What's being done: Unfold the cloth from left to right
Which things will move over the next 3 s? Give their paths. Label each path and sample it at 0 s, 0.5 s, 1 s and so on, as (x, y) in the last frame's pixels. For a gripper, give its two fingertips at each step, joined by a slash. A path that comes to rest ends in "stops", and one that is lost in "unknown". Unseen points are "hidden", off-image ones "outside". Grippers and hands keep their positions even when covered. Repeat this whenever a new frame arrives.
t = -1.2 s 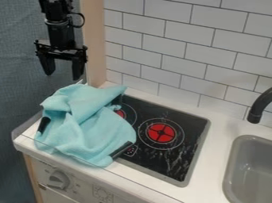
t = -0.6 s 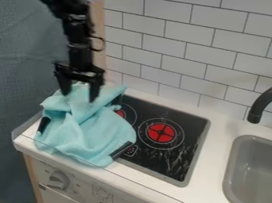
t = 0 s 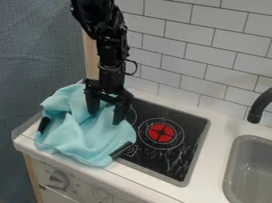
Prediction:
light blue cloth: (85, 125) (85, 125) (86, 125) (104, 123) (124, 125) (138, 130) (142, 132)
black robot gripper: (92, 114)/(116, 125) (97, 126)/(119, 139) (99, 129)/(121, 140) (131, 128)/(153, 140) (162, 132)/(185, 147) (178, 141)/(202, 158) (184, 140)/(209, 160)

